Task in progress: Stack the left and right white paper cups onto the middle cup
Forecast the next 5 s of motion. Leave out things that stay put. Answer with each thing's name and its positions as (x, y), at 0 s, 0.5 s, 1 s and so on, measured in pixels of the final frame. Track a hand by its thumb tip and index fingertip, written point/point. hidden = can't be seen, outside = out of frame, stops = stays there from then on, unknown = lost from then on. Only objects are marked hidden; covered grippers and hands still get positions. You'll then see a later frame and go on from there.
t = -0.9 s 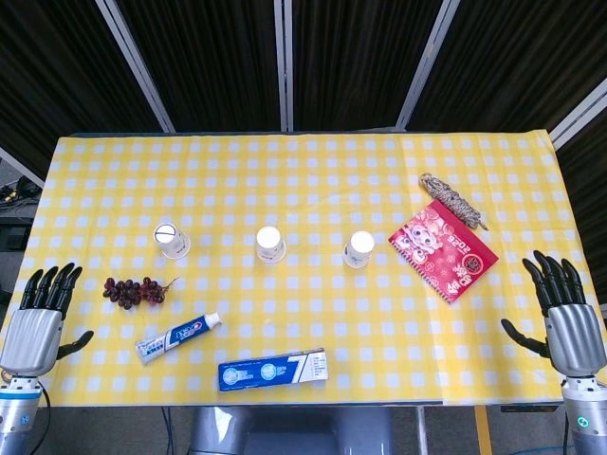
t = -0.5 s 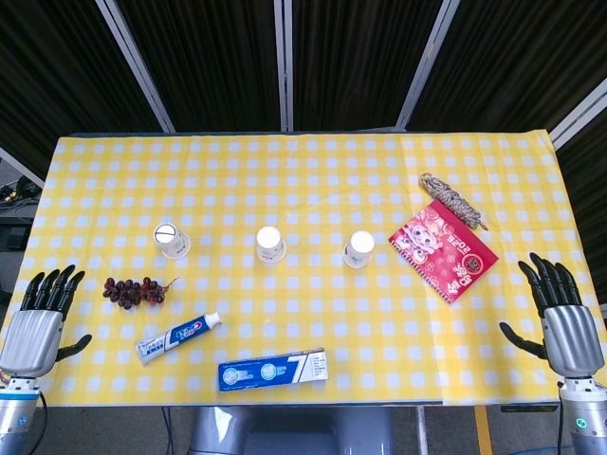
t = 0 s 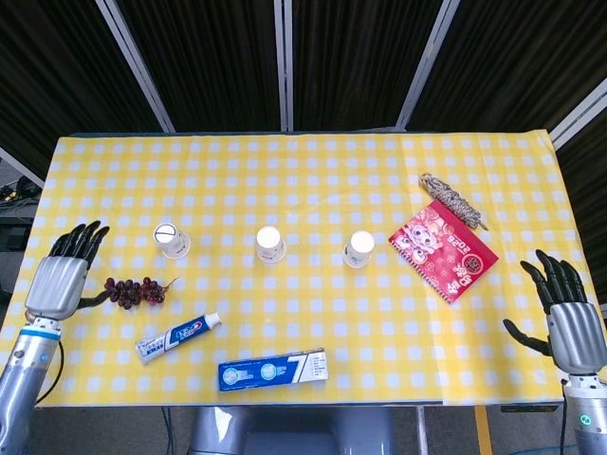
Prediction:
white paper cup with black line: (172, 241) (172, 241) (172, 241) (174, 241) (186, 232) (225, 227) (247, 229) (262, 232) (269, 241) stops
left hand: (111, 292)/(108, 227) (141, 259)/(151, 203) (163, 259)/(172, 217) (166, 252)/(173, 221) (177, 242)/(182, 213) (215, 238)/(223, 209) (238, 239)/(247, 211) (252, 242)/(262, 214) (253, 249)/(272, 199) (197, 262)/(206, 200) (124, 289)/(116, 224)
right hand: (505, 321)/(522, 263) (514, 315)/(531, 261) (520, 313)/(538, 261) (522, 313)/(540, 261) (524, 313)/(542, 261) (528, 311)/(549, 259) (533, 309)/(555, 257) (535, 308)/(558, 255) (534, 307)/(560, 253) (521, 308)/(543, 252) (470, 298)/(477, 246)

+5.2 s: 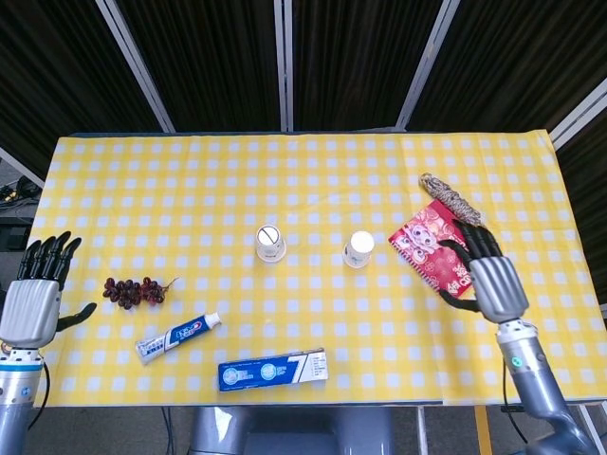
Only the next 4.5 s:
white paper cup: (358, 249) (358, 249) (358, 249) (358, 249) (353, 249) (320, 232) (288, 234) (275, 233) (268, 235) (269, 240)
left hand: (95, 304)/(80, 239) (88, 301)/(69, 234) (90, 300)/(71, 232) (92, 300)/(75, 233) (92, 300)/(75, 232) stops
right hand: (440, 291)/(439, 243) (361, 269)/(353, 226) (358, 264)/(350, 222) (364, 265)/(358, 228) (359, 259)/(356, 230) (328, 245)/(323, 213) (296, 246)/(290, 215) (282, 244)/(276, 215) (279, 243)/(270, 208) (285, 245)/(271, 198)

